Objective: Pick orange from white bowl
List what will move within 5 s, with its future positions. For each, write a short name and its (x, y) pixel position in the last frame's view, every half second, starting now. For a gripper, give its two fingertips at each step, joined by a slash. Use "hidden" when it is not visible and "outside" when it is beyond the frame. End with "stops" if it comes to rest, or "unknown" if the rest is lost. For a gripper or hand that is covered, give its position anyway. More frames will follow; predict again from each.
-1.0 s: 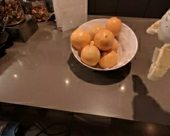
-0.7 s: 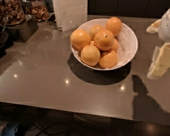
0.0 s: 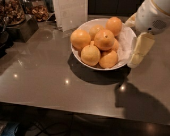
robot gripper with cream fingers: (131, 66)/(126, 24) (120, 61)/(115, 23) (112, 57)/(107, 23) (109, 54)/(106, 27) (108, 53)/(105, 28) (107, 53)/(104, 27) (105, 53)/(103, 27) (104, 54)/(103, 29) (105, 57)/(106, 31) (104, 56)/(105, 31) (104, 55)/(105, 31)

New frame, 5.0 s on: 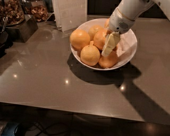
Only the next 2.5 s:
orange with stem mark: (104, 40) (104, 40) (104, 40) (111, 38) (122, 33) (132, 32)
robot gripper with cream fingers: (104, 55)/(105, 31) (102, 53)/(105, 32) (102, 51)/(106, 33) (109, 50)/(113, 30) (119, 48)/(123, 25) (127, 49)/(132, 22)

